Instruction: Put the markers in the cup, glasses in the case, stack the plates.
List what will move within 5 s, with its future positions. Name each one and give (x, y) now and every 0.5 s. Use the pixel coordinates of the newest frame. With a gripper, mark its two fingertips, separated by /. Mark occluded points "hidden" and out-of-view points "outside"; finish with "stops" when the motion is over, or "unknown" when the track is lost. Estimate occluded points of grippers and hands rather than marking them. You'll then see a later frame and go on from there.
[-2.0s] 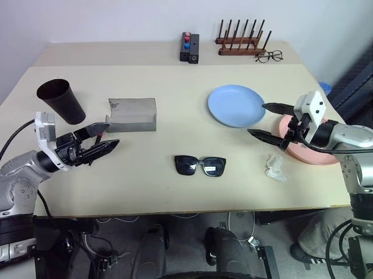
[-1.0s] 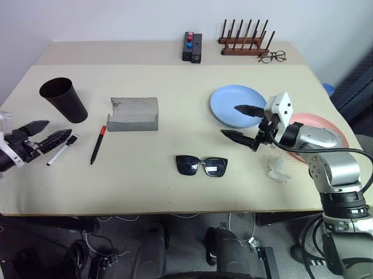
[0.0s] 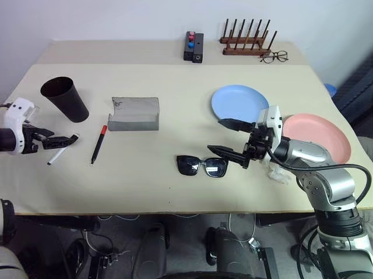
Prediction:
white marker with black cap: (62, 150) (62, 150) (65, 152) (70, 138) (62, 71) (28, 41) (35, 60) (44, 74) hidden hidden hidden
left gripper: (55, 133)/(75, 140) (66, 138)/(86, 146) (75, 141)/(78, 144) (78, 129)/(81, 131) (60, 57)/(65, 60) (17, 25)/(26, 27) (24, 45)/(31, 46) (34, 61)/(40, 61) (27, 67)/(54, 65) (43, 53)/(71, 56) (83, 51)/(104, 48)
right gripper: (217, 121)/(207, 146) (223, 119)/(212, 143) (226, 116)/(213, 140) (226, 113)/(213, 137) (224, 109)/(212, 134) (225, 109)/(213, 134) stops

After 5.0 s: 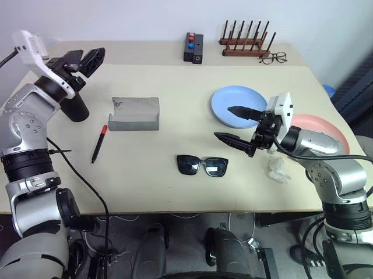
black marker with red cap: (98, 145) (98, 145) (98, 145) (98, 145) (98, 145) (98, 145) (99, 145) (101, 144) (101, 142) (88, 121) (72, 57)
left gripper: (83, 51)/(104, 48) (87, 74)/(110, 68) (100, 95)/(121, 92) (102, 102)/(121, 105) (93, 118)/(112, 124) (92, 129)/(112, 136) (96, 133)/(109, 139) (102, 141)/(106, 144) (100, 140)/(103, 142) (86, 121)/(89, 123) (70, 61)/(75, 63)

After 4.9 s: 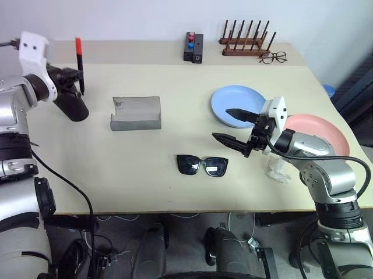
black marker with red cap: (80, 67) (36, 16) (22, 41) (23, 52) (42, 71) (68, 91) (73, 95) stops
grey glasses case: (136, 113) (136, 113) (136, 113) (136, 113) (136, 113) (136, 113) (136, 113) (136, 113) (135, 117) (138, 126) (144, 133)
left gripper: (79, 71)/(83, 73) (35, 19)/(42, 21) (23, 48)/(29, 49) (25, 58)/(31, 59) (42, 75)/(47, 76) (35, 71)/(62, 72) (112, 85)/(128, 101) (140, 112)/(148, 131) (145, 125)/(149, 133) (143, 136)/(146, 141) (149, 146)/(152, 151)
right gripper: (226, 110)/(212, 133) (226, 110)/(212, 133) (226, 90)/(211, 116) (225, 83)/(211, 109) (225, 83)/(211, 108) (226, 83)/(211, 108) (237, 93)/(223, 116) (250, 101)/(234, 123) (253, 100)/(236, 123) (252, 99)/(234, 121) (249, 99)/(232, 121)

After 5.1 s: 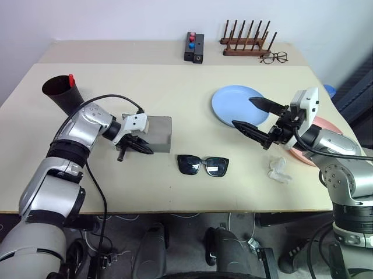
black marker with red cap: (73, 95) (73, 95) (73, 95) (73, 95) (73, 95) (80, 94) (80, 94) hidden (80, 94) stops
black sunglasses: (202, 166) (202, 166) (202, 166) (202, 166) (202, 166) (206, 169) (211, 146) (175, 111) (149, 127) (148, 132) (149, 136)
left gripper: (150, 148)/(154, 153) (155, 141)/(156, 155) (169, 144)/(165, 166) (188, 151)/(181, 173) (207, 158)/(197, 179) (209, 166)/(207, 171) (213, 143)/(213, 148) (178, 106)/(179, 112) (151, 124)/(152, 129) (150, 130)/(152, 136) (152, 133)/(153, 141)
right gripper: (249, 99)/(231, 121) (249, 99)/(231, 121) (252, 105)/(235, 128) (259, 116)/(242, 140) (265, 127)/(248, 152) (266, 138)/(252, 165) (263, 133)/(249, 159) (259, 127)/(244, 153) (255, 123)/(241, 149) stops

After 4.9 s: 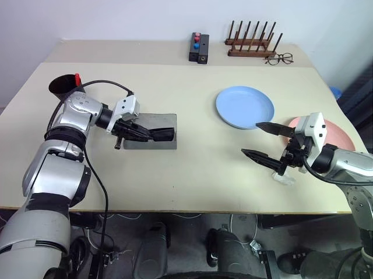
grey glasses case: (151, 131) (150, 139) (150, 140) (150, 141) (150, 142) (149, 150) (148, 154) stops
black sunglasses: (149, 134) (150, 145) (150, 146) (150, 146) (150, 146) (150, 149) hidden hidden hidden hidden hidden
pink plate: (322, 142) (322, 142) (322, 142) (322, 142) (322, 142) (322, 142) (322, 142) (322, 142) (322, 142) (312, 135) (286, 118)
left gripper: (151, 134)/(153, 139) (154, 130)/(153, 150) (156, 113)/(155, 134) (151, 105)/(151, 115) (147, 120)/(147, 123) (148, 133)/(149, 136) (145, 139)/(146, 142) (155, 97)/(157, 112) (164, 93)/(164, 115) (164, 101)/(163, 125) (154, 96)/(156, 120)
right gripper: (255, 124)/(241, 149) (256, 124)/(241, 149) (256, 121)/(241, 146) (256, 119)/(240, 145) (255, 119)/(240, 144) (256, 119)/(240, 144) (251, 126)/(238, 152) (271, 119)/(254, 139) (299, 131)/(279, 145) (298, 141)/(285, 148) (272, 127)/(262, 133)

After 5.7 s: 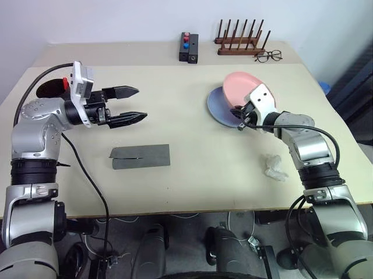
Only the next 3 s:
pink plate: (249, 95) (242, 102) (240, 106) stops
crumpled white tissue: (277, 170) (277, 170) (277, 170) (278, 170) (275, 162) (251, 121) (231, 108)
left gripper: (139, 91)/(147, 114) (141, 92)/(149, 115) (147, 99)/(151, 123) (150, 107)/(152, 132) (149, 105)/(152, 131) (143, 93)/(152, 117) (135, 88)/(149, 110)
right gripper: (234, 107)/(230, 110) (253, 113)/(243, 121) (272, 132)/(258, 147) (276, 158)/(267, 172) (272, 157)/(268, 162) (249, 115)/(244, 119) (250, 75)/(235, 85)

